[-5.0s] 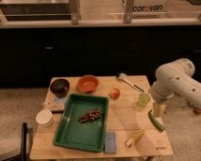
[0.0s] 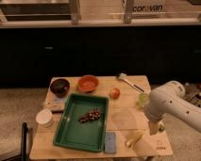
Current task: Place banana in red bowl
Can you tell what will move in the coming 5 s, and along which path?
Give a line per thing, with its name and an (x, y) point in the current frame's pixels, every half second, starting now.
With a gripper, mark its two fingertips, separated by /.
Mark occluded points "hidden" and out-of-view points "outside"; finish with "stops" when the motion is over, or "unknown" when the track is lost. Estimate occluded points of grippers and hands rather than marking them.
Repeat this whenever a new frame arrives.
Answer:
robot's right gripper: (151, 132)/(140, 109) (148, 135)/(137, 112) (145, 137)/(135, 114) (144, 138)/(134, 116) (143, 139)/(133, 117) (142, 139)/(133, 117) (141, 140)/(132, 118) (140, 140)/(132, 118) (140, 140)/(132, 119) stops

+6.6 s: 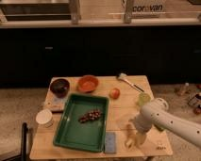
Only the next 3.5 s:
yellow banana: (134, 139) (134, 136) (133, 132) (133, 128) (132, 124) (131, 120) (131, 116) (130, 113)
robot's right gripper: (138, 141)/(130, 121) (135, 135)/(132, 127) (135, 131)/(134, 130) (136, 130)/(136, 128) (137, 129)/(136, 126) (136, 128)/(133, 120) (133, 120)/(132, 118) (129, 114)/(129, 113)

